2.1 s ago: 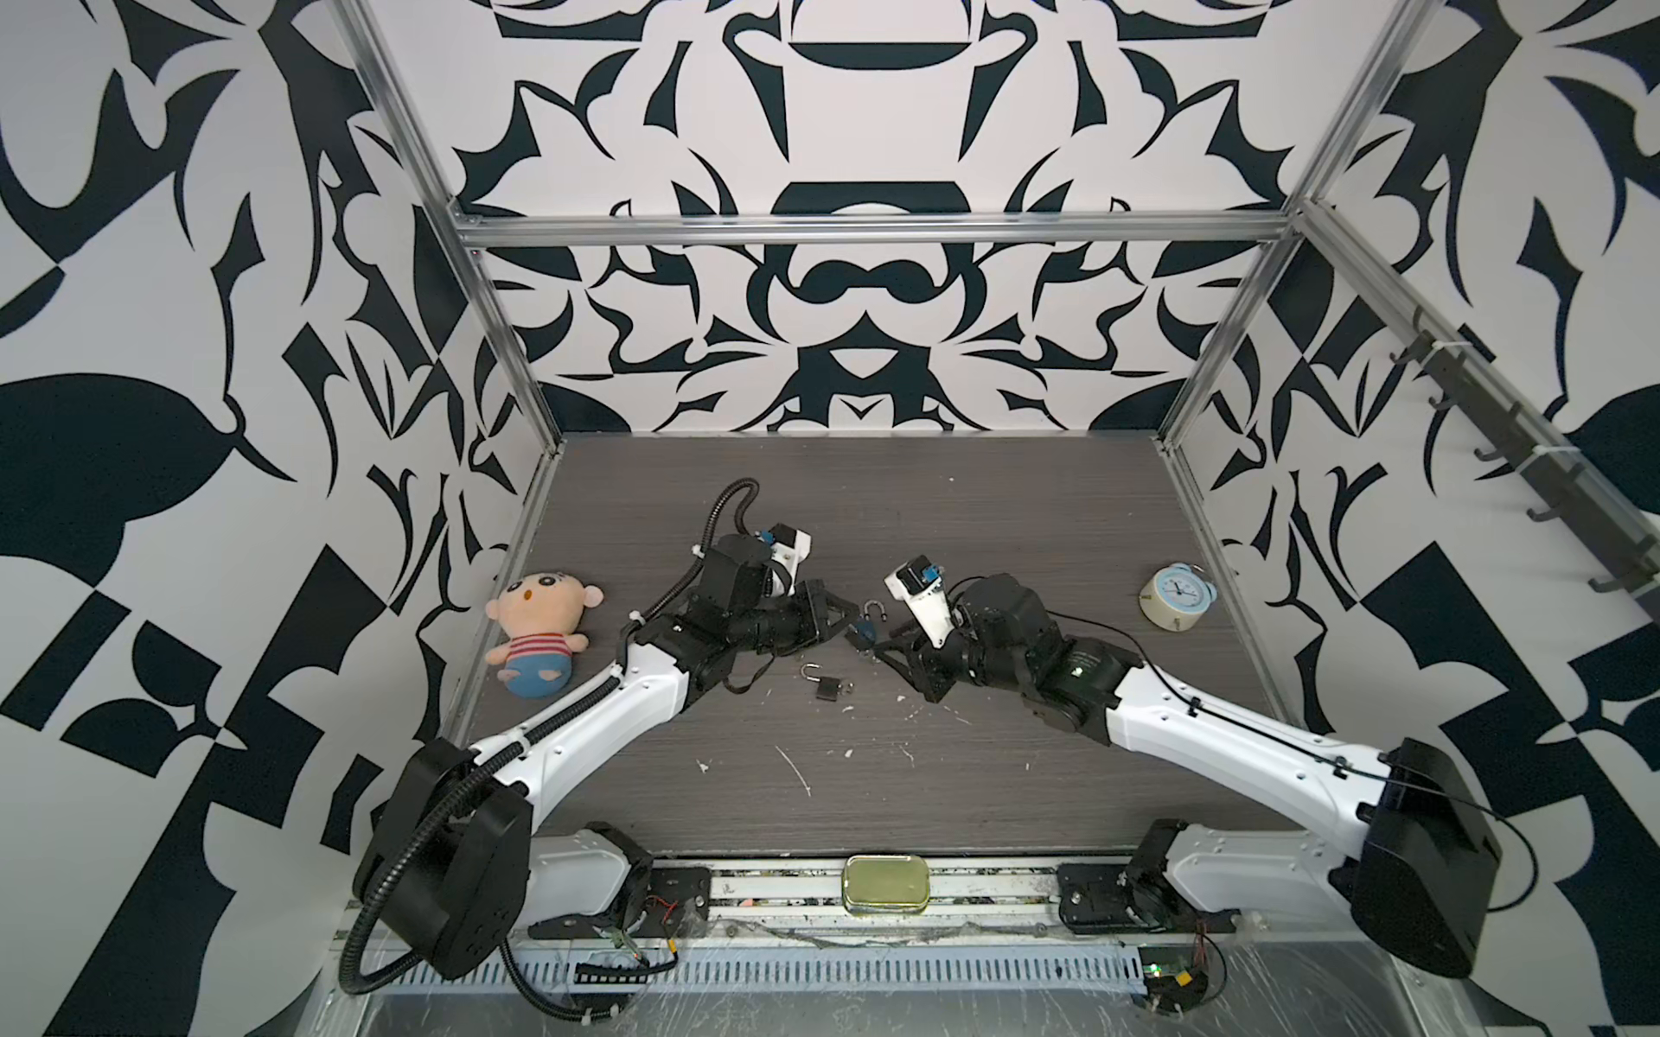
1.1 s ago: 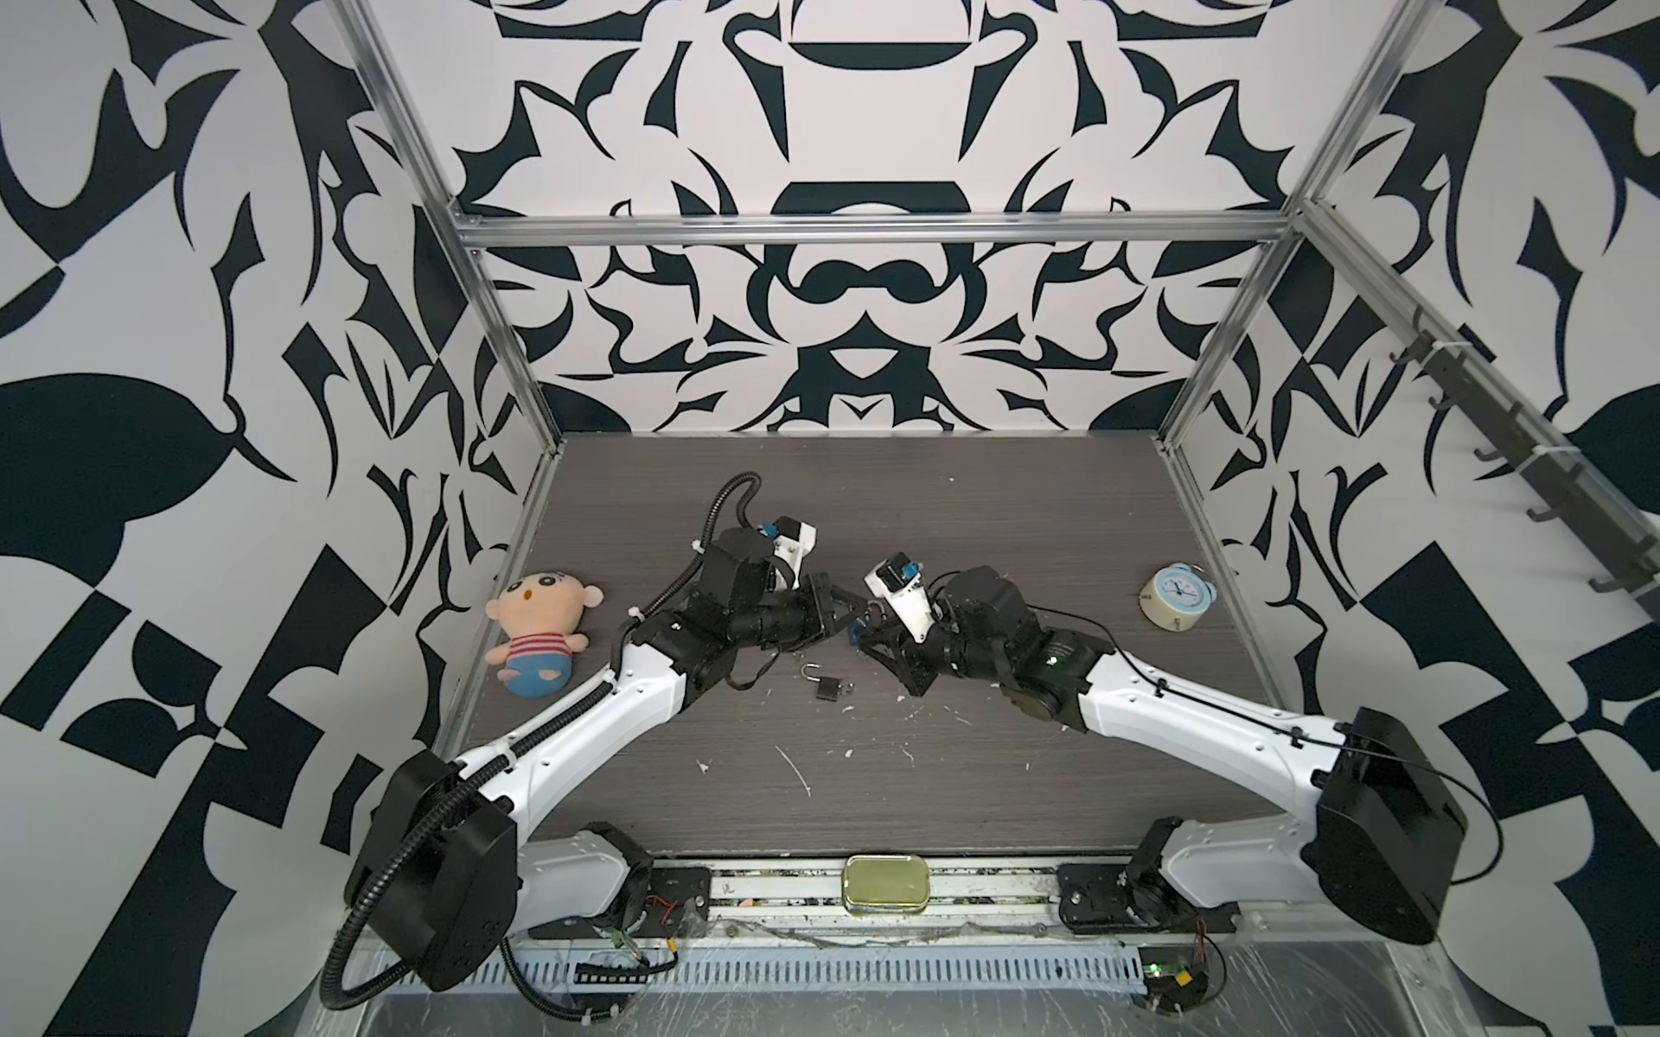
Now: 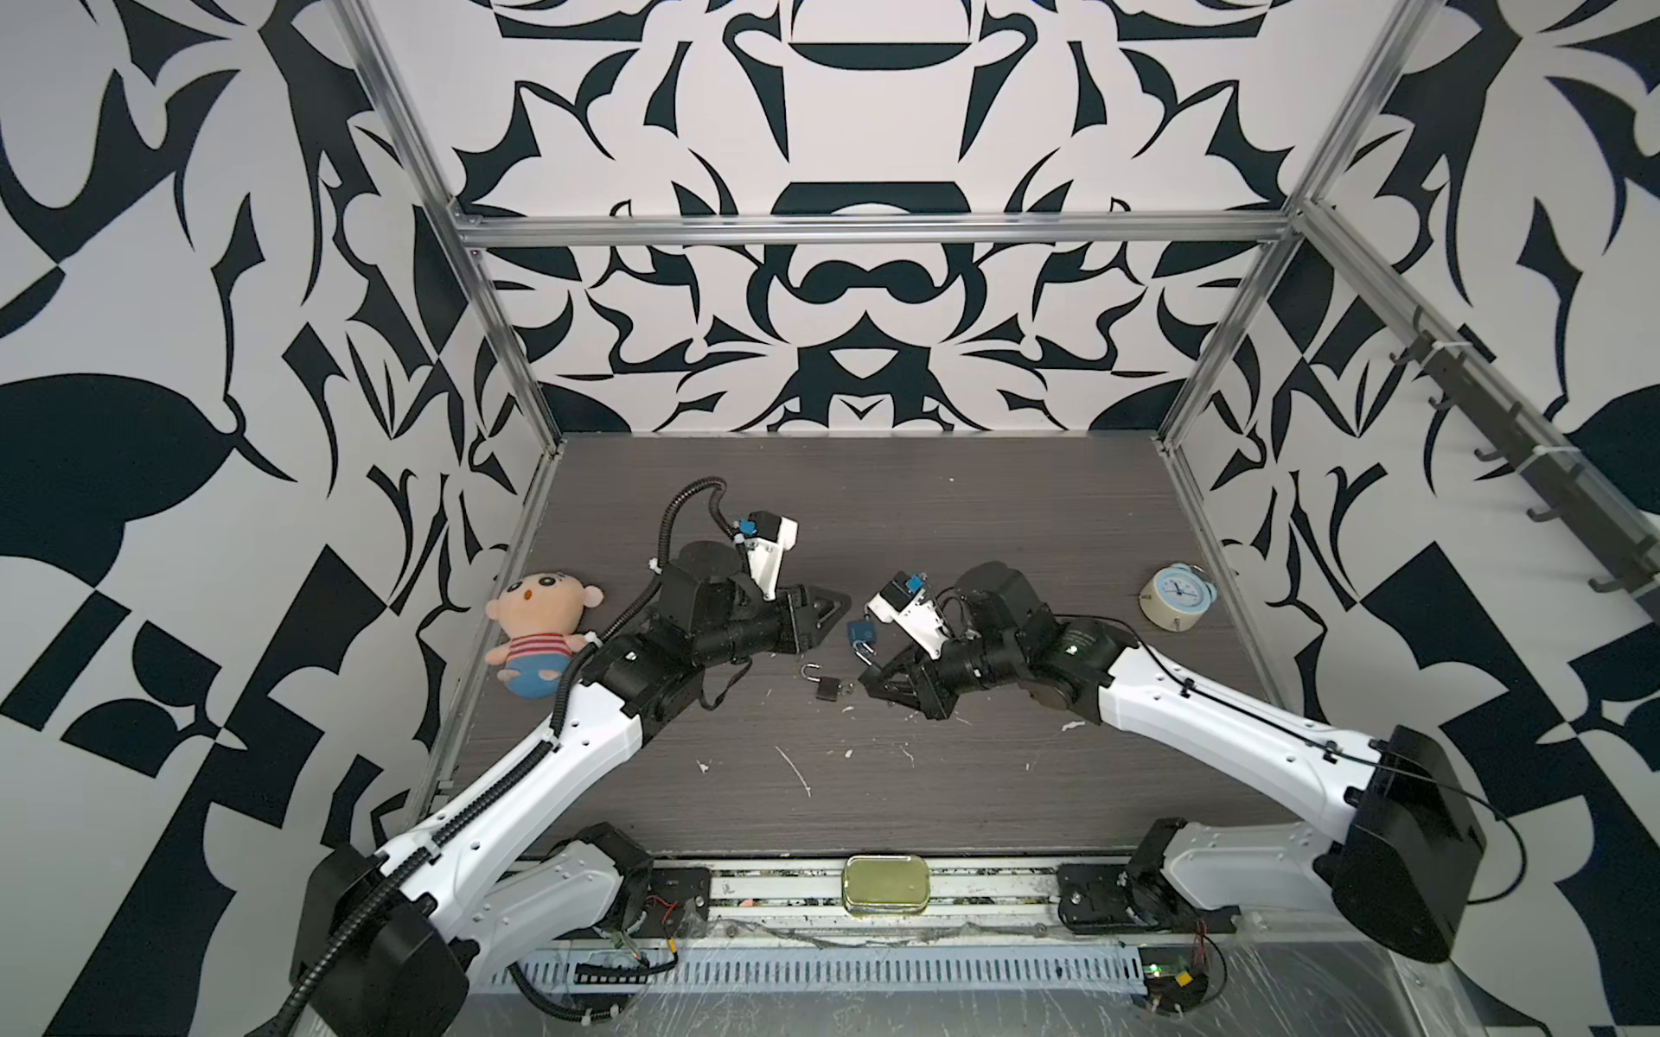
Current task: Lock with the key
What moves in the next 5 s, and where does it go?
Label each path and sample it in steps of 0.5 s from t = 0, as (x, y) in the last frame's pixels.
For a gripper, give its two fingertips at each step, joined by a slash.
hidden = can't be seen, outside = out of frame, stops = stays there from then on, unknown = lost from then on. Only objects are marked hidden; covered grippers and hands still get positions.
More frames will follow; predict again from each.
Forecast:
black padlock: (871, 674) (871, 674) (870, 673) (866, 667) (866, 661) (866, 658) (864, 656) (864, 648) stops
robot's left gripper: (835, 602)/(851, 602) (878, 629)/(887, 632) (874, 637)/(883, 641) (864, 638)/(876, 643) (854, 636)/(864, 640) stops

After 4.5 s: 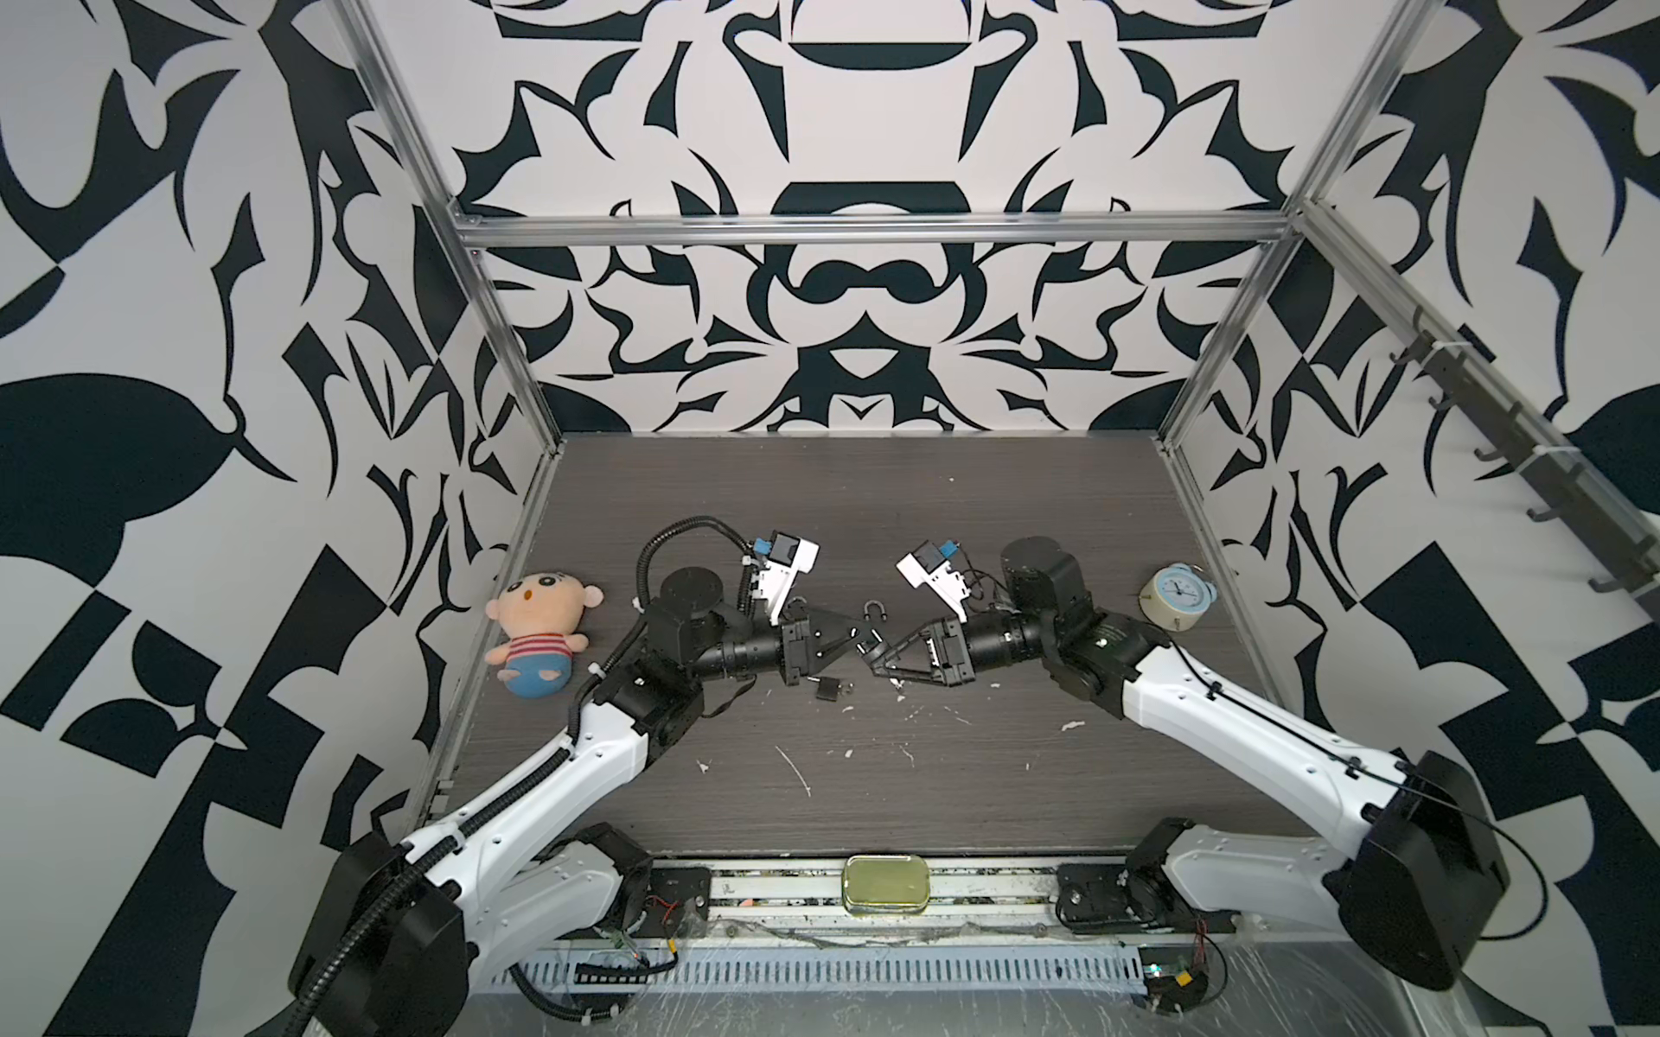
robot's left gripper: (870, 632)/(871, 633) (861, 631)/(862, 632) (855, 636)/(856, 637) (848, 637)/(850, 637) (844, 636)/(845, 636) (850, 640)/(851, 641) (846, 640)/(847, 640) (852, 638)/(853, 638) (844, 625)/(847, 625) (838, 654)/(840, 654) (852, 606)/(854, 606)
robot's right gripper: (871, 668)/(873, 668) (864, 664)/(866, 664) (859, 665)/(861, 665) (853, 663)/(854, 664) (845, 661)/(847, 662) (848, 664)/(850, 665) (843, 661)/(845, 661) (849, 653)/(851, 654) (847, 643)/(848, 643) (858, 607)/(862, 605) (878, 620)/(883, 619)

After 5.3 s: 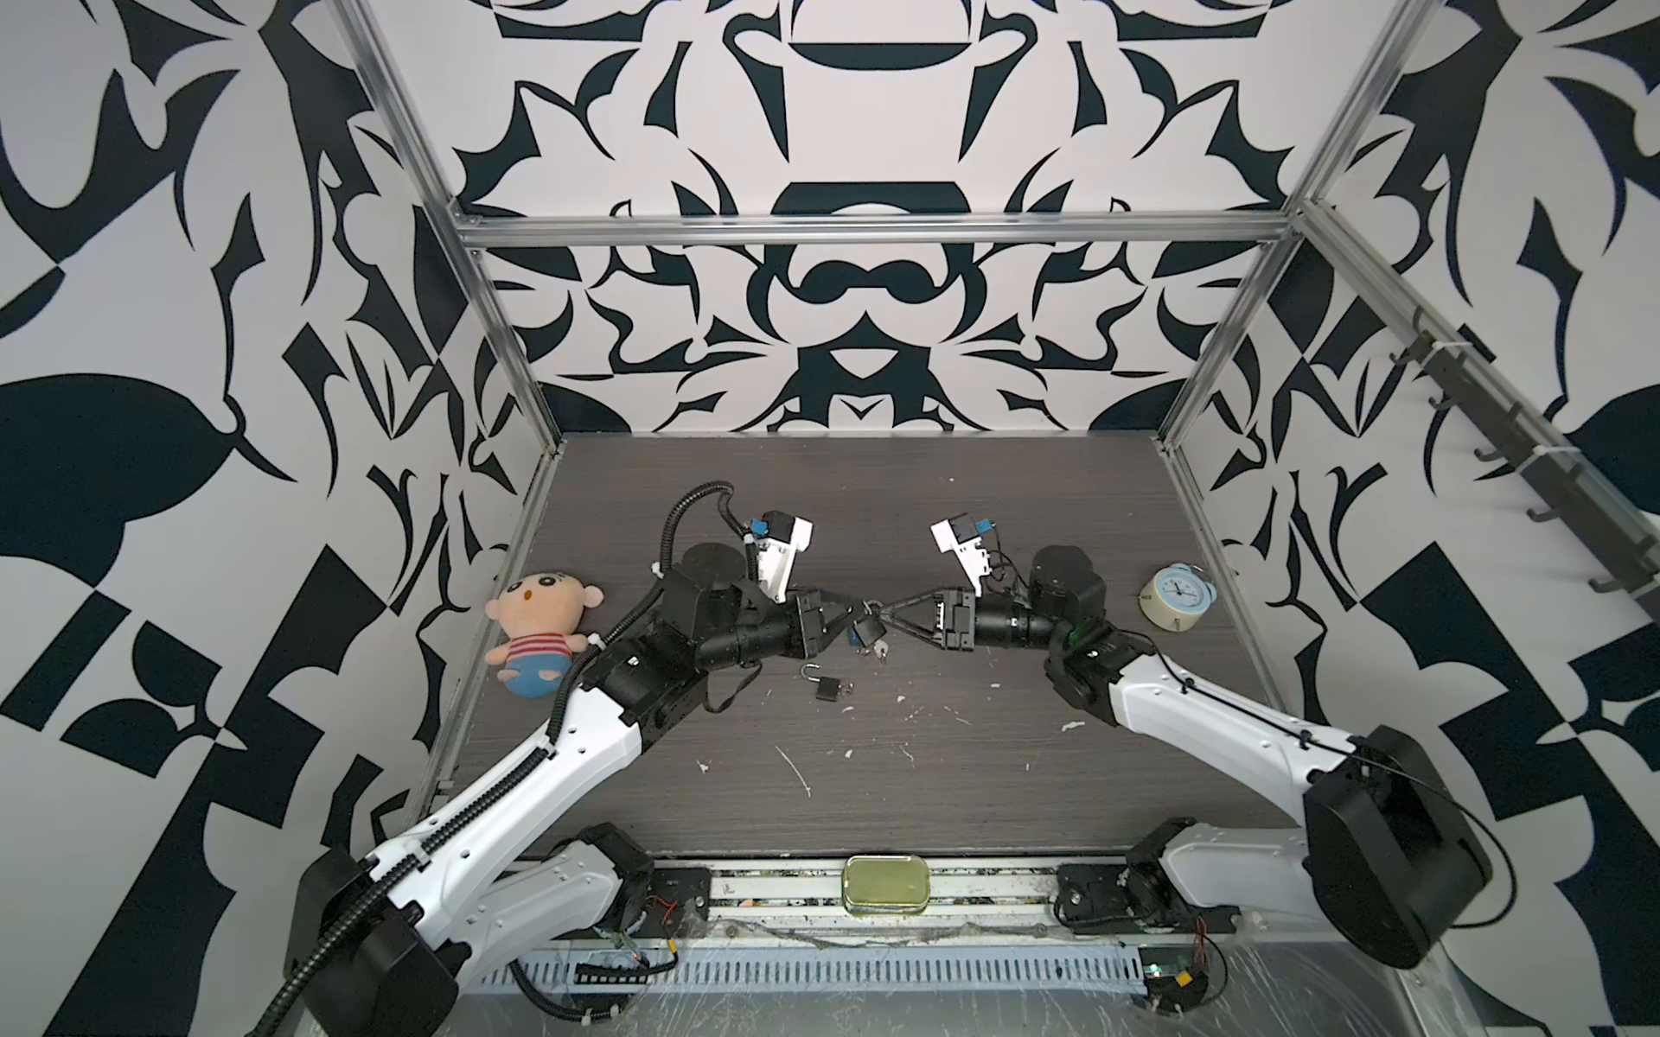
black padlock: (866, 625) (866, 609) (866, 605) (853, 594) (833, 578) (846, 591) (927, 650) (989, 688) (1009, 695) stops
small silver key: (879, 646) (879, 630) (879, 628) (879, 629) (879, 632) (911, 615) hidden hidden hidden hidden hidden
robot's left gripper: (859, 605)/(861, 605) (857, 590)/(859, 590) (857, 587)/(859, 587) (857, 583)/(859, 583) (832, 567)/(833, 567) (832, 569)/(833, 569) (923, 639)/(925, 638) (992, 674)/(994, 674) (1015, 683)/(1017, 683) (1006, 682)/(1023, 680) (985, 663)/(1003, 660)
robot's right gripper: (879, 615)/(882, 614) (878, 627)/(878, 625) (879, 629)/(879, 627) (873, 633)/(873, 633) (875, 640)/(875, 639) (901, 639)/(902, 639) (1024, 616)/(1025, 617) (1041, 667)/(1042, 668) (1045, 698)/(1046, 699) stops

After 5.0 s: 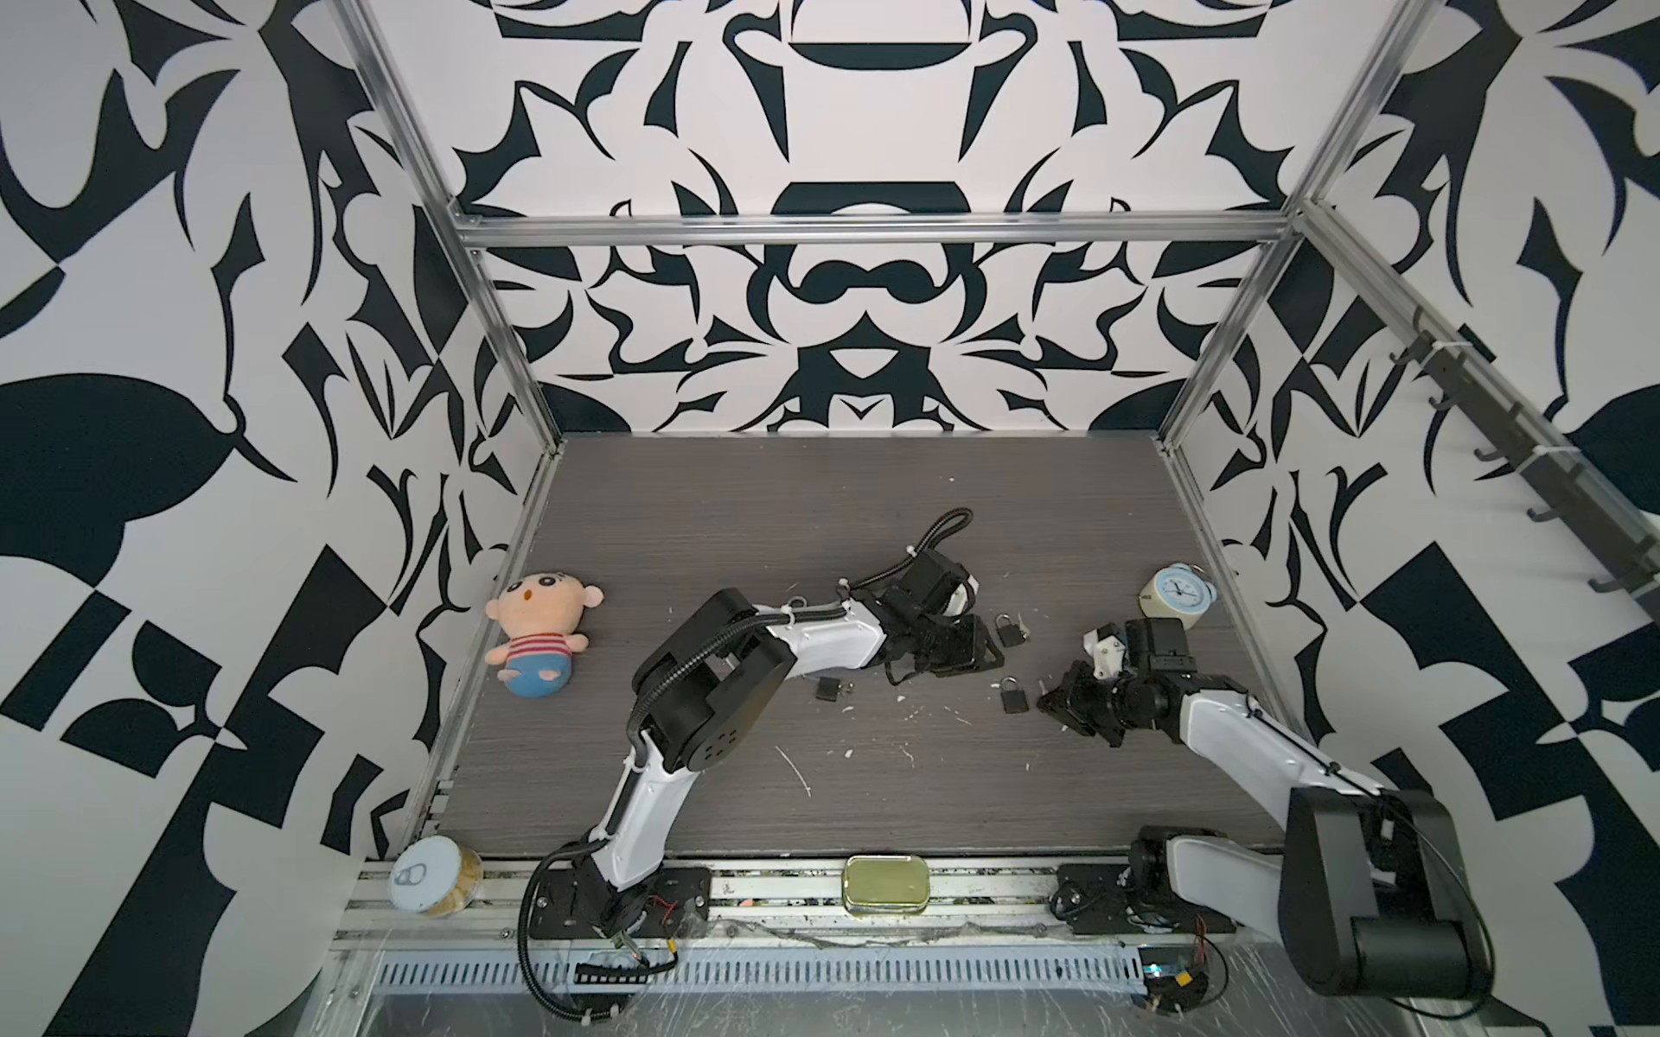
robot's left gripper: (985, 663)/(1003, 660) (971, 656)/(989, 653) (966, 656)/(983, 653) (942, 625)/(959, 622) (821, 596)/(842, 591) (743, 626)/(770, 612) (732, 634)/(759, 618) stops
robot's right gripper: (1039, 704)/(1040, 705) (1033, 704)/(1034, 705) (1030, 698)/(1040, 706) (1030, 672)/(1042, 678) (945, 649)/(966, 648) (874, 623)/(905, 619) (847, 626)/(878, 620) (847, 632)/(875, 626) (862, 625)/(863, 624) (832, 600)/(860, 593) (825, 568)/(854, 567)

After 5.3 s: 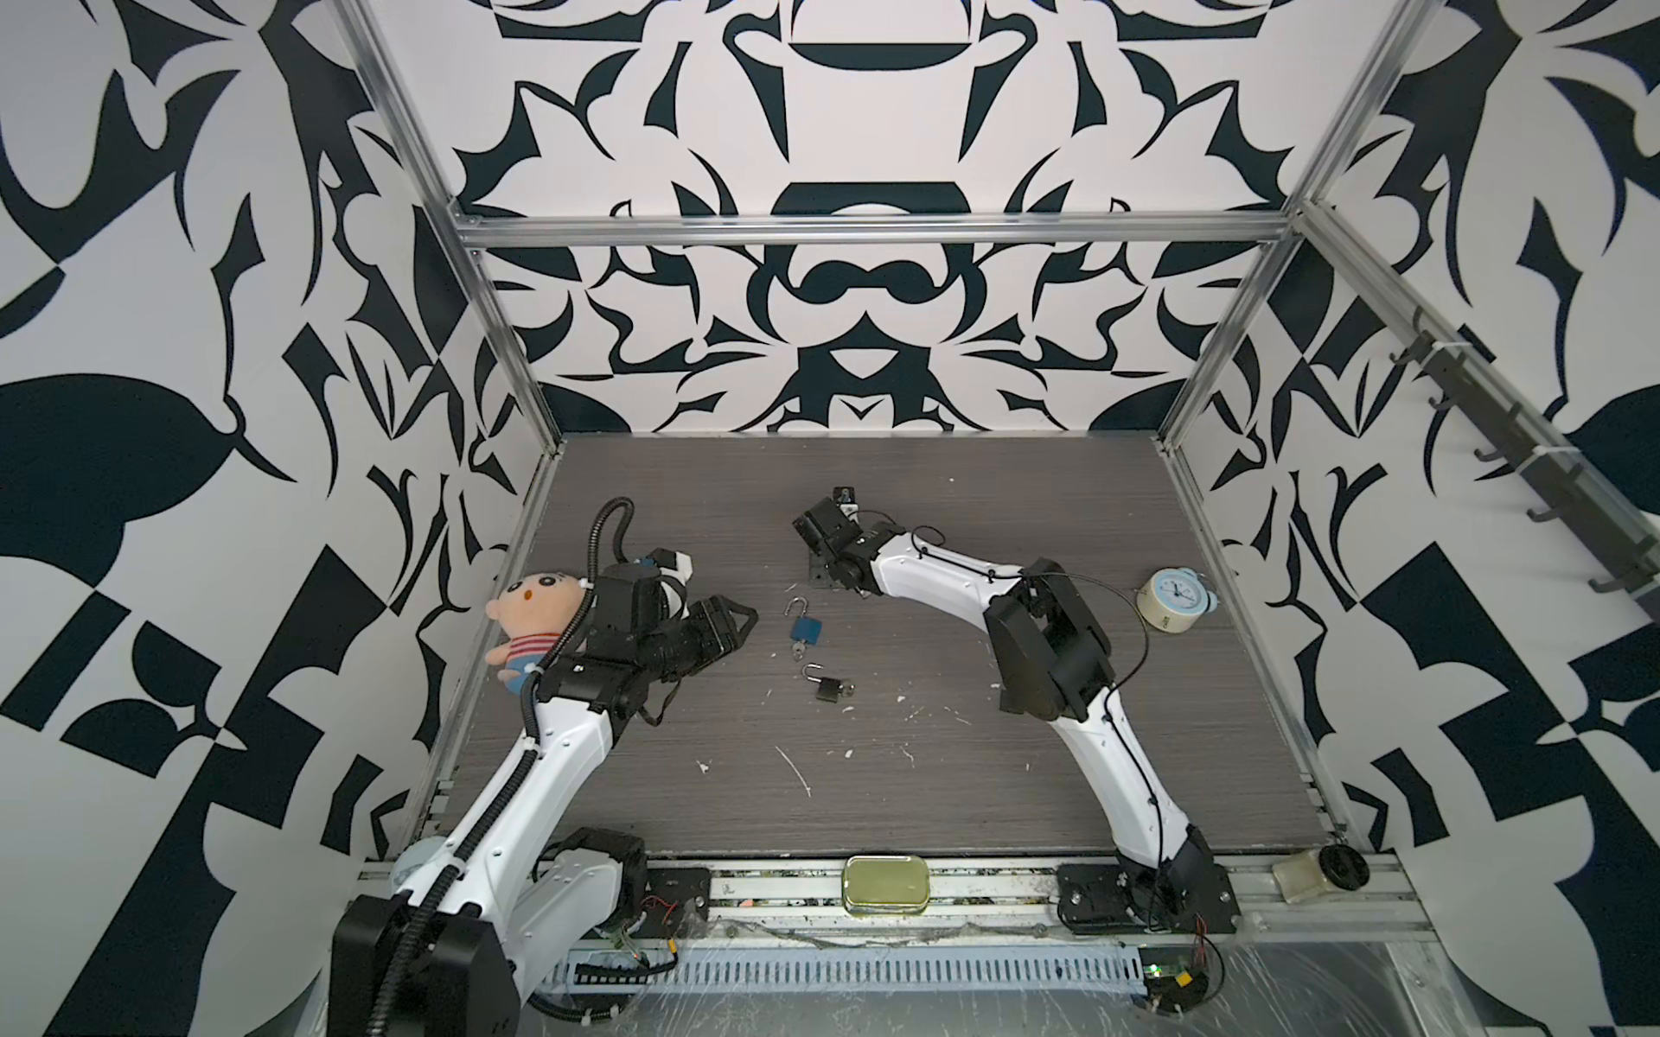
robot's left gripper: (730, 629)/(755, 614) (730, 635)/(754, 619) (729, 637)/(753, 621) (730, 638)/(754, 621) (731, 639)/(755, 622) (732, 639)/(755, 622) (733, 639)/(754, 624) (767, 646)/(787, 634) (807, 655)/(826, 645) (836, 644)/(853, 635) (860, 643)/(876, 635)
robot's right gripper: (823, 564)/(853, 563) (826, 561)/(855, 561) (857, 578)/(887, 577) (847, 558)/(877, 553) (837, 563)/(866, 555) (843, 564)/(862, 557) (861, 589)/(881, 581) (856, 641)/(876, 630) (861, 665)/(881, 652) (861, 680)/(881, 665) (859, 683)/(879, 668)

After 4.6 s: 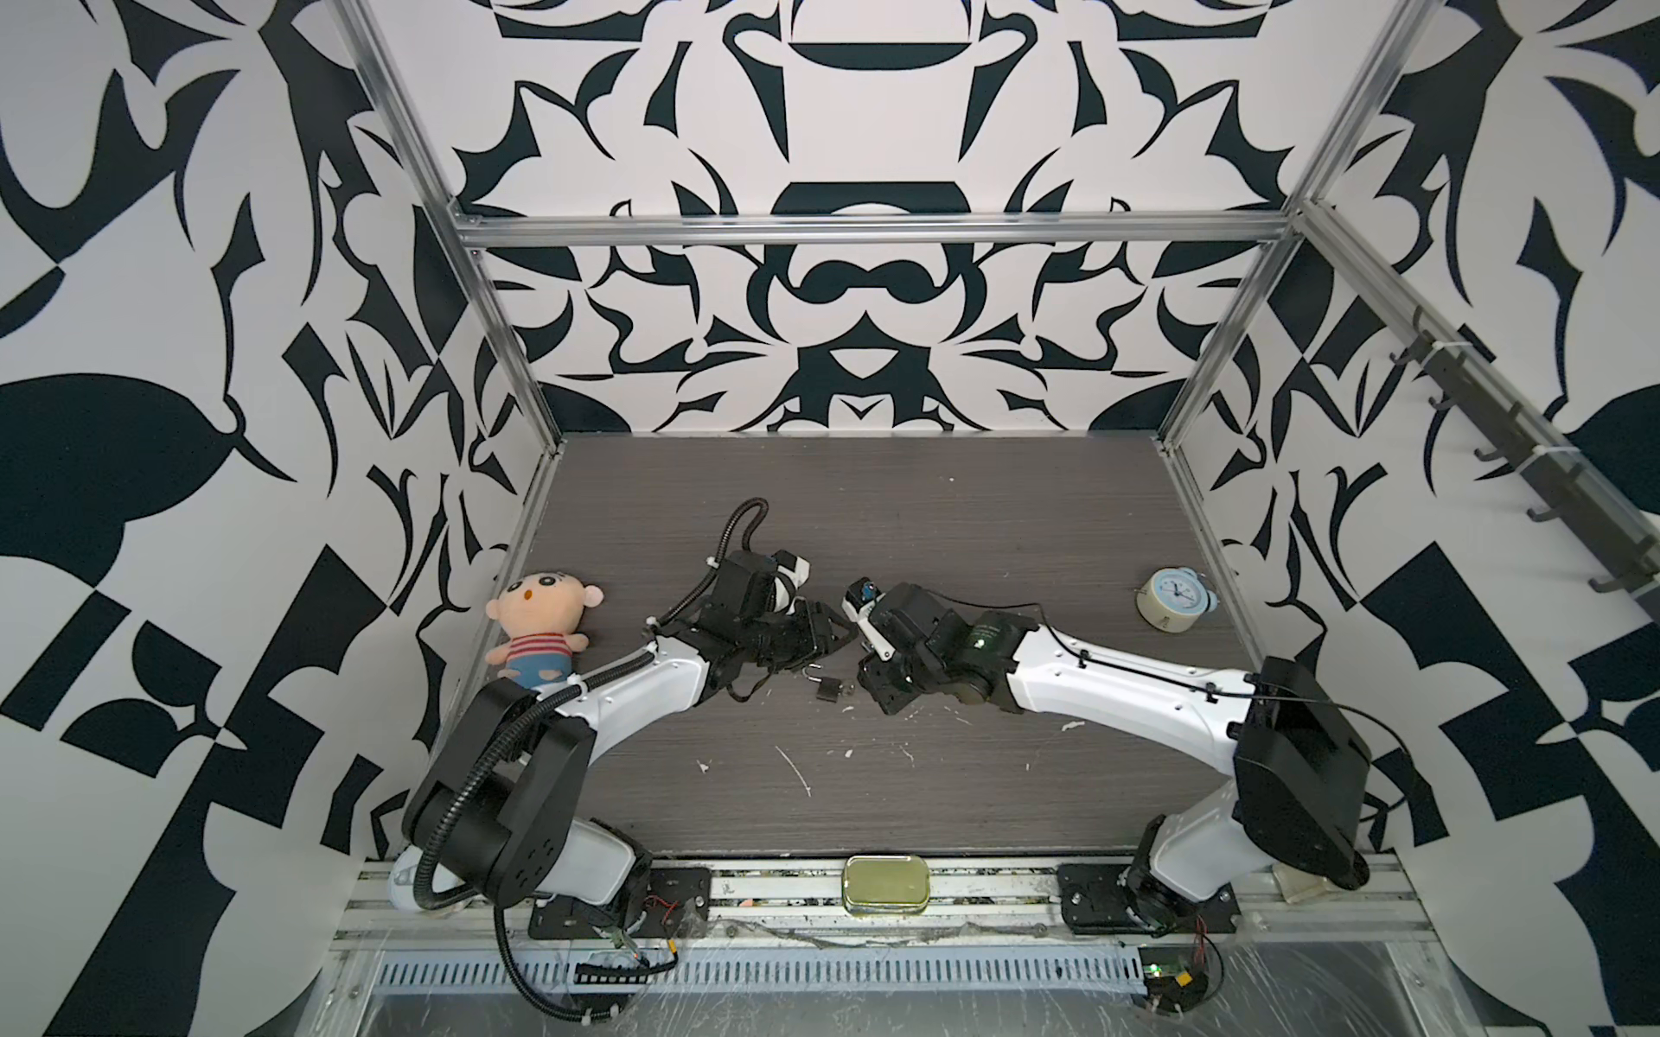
blue padlock: hidden hidden hidden hidden hidden (875, 636) (877, 634) (879, 624) (884, 620) (891, 669) (892, 677)
robot's left gripper: (840, 641)/(858, 632) (864, 644)/(879, 637) (873, 643)/(881, 639) (881, 634)/(883, 634) (871, 617)/(873, 616) (871, 605)/(873, 603) (881, 599)/(884, 598) (884, 595)/(886, 594) (877, 595)/(886, 589) (849, 586)/(865, 582) (892, 621)/(903, 620)
robot's right gripper: (861, 680)/(881, 666) (859, 683)/(879, 668) (858, 682)/(878, 667) (862, 677)/(882, 663) (863, 671)/(892, 651) (896, 661)/(919, 644) (881, 654)/(898, 639) (877, 640)/(885, 633) (876, 639)/(883, 633) (890, 686)/(894, 681) (892, 697)/(894, 694)

